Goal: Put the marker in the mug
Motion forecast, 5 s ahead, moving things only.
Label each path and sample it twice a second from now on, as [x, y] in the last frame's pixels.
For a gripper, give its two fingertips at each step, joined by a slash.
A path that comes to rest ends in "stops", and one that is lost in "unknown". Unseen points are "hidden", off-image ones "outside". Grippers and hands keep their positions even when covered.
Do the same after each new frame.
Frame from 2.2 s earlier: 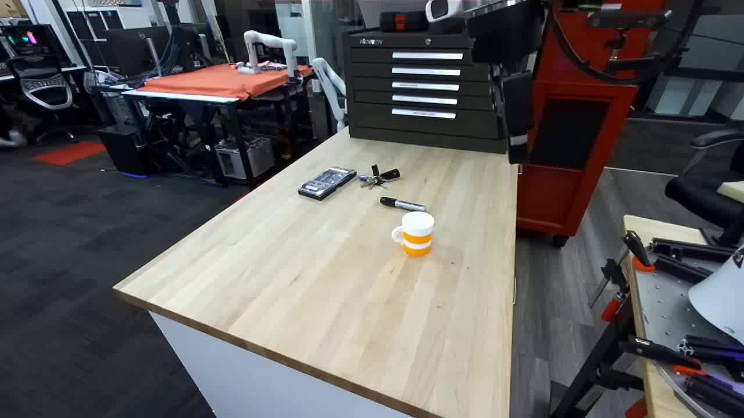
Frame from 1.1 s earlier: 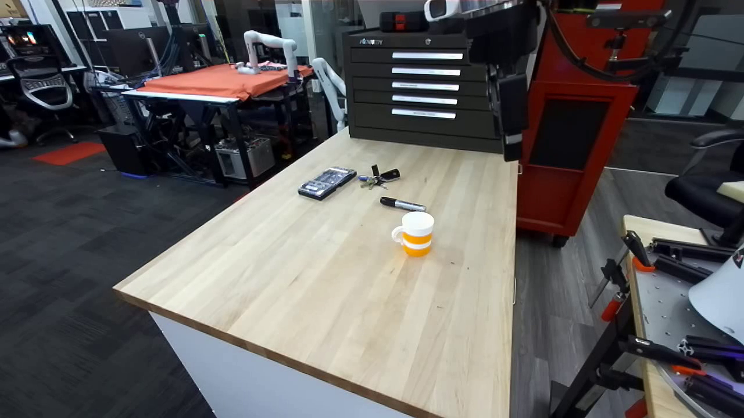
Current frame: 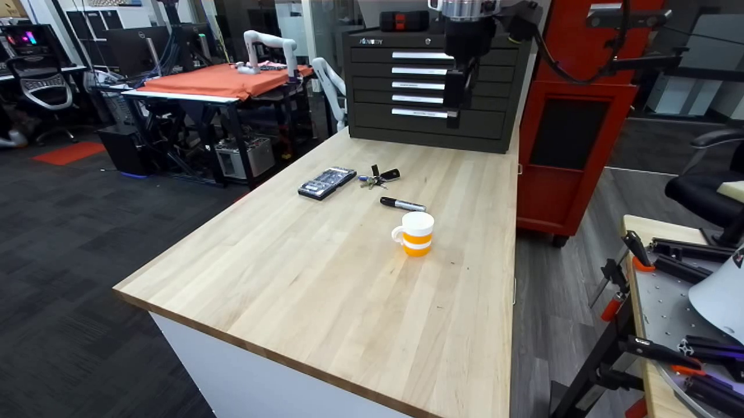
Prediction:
gripper: [463, 108]/[452, 126] [460, 114]/[447, 131] [455, 112]/[443, 129] [448, 115]/[437, 132] [443, 131]/[433, 148] [437, 144]/[427, 160] [426, 155]/[416, 171] [425, 157]/[415, 173] [430, 165]/[420, 181] [431, 173]/[422, 189] [424, 186]/[416, 201]

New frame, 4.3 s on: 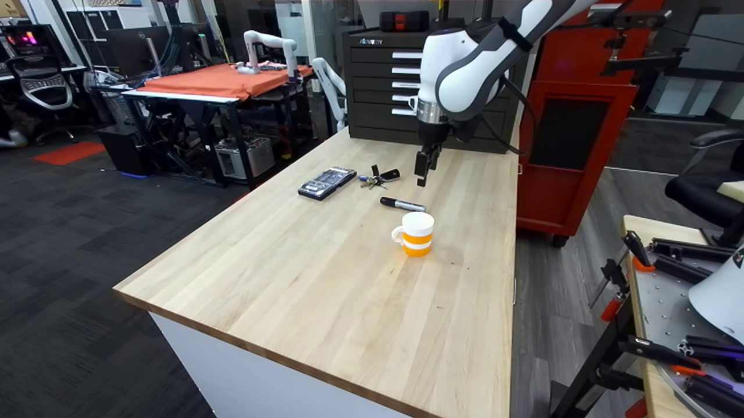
black and grey marker: [402, 204] [402, 204] [402, 204] [402, 204] [402, 204] [402, 204] [402, 204] [402, 201] [405, 185] [415, 172] [426, 165]
gripper: [432, 169]/[422, 185] [427, 183]/[419, 198] [419, 187]/[411, 202] [415, 191]/[408, 207] [416, 195]/[408, 210] [417, 198]/[410, 213] [416, 204]/[412, 212] [415, 206]/[413, 209] [419, 186]/[417, 190] [429, 170]/[428, 174] [442, 164]/[442, 168]

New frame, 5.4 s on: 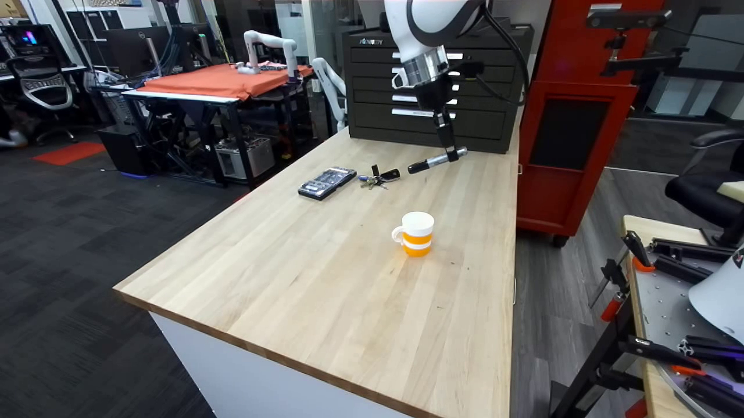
black and grey marker: [437, 160] [443, 153] [443, 163] [440, 172] [436, 179] [434, 185] [435, 188] [437, 192] [438, 197] [439, 201] [436, 205]
gripper: [453, 156]/[454, 159] [458, 146]/[460, 149] [456, 154]/[459, 157] [454, 163]/[457, 165] [446, 169]/[450, 171] [444, 175]/[448, 177] [446, 177]/[450, 178] [447, 180]/[451, 180] [448, 186]/[452, 186] [449, 190]/[453, 191] [445, 195]/[449, 196]

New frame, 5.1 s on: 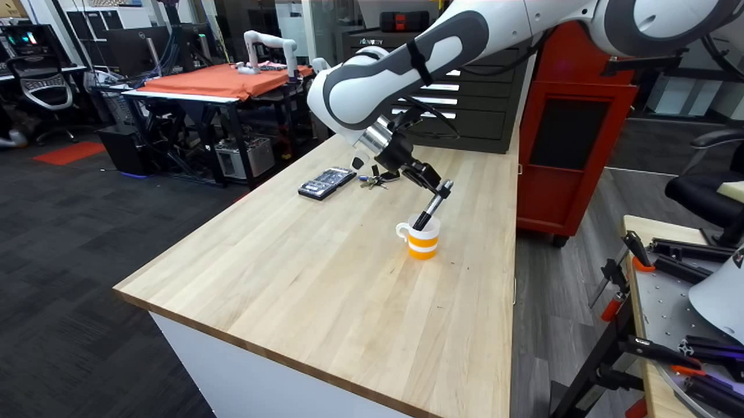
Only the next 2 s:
black and grey marker: [434, 207] [435, 209] [429, 223] stops
gripper: [443, 195]/[447, 195] [445, 196]/[449, 197] [434, 188]/[445, 189] [413, 158]/[428, 161] [391, 147]/[398, 156]

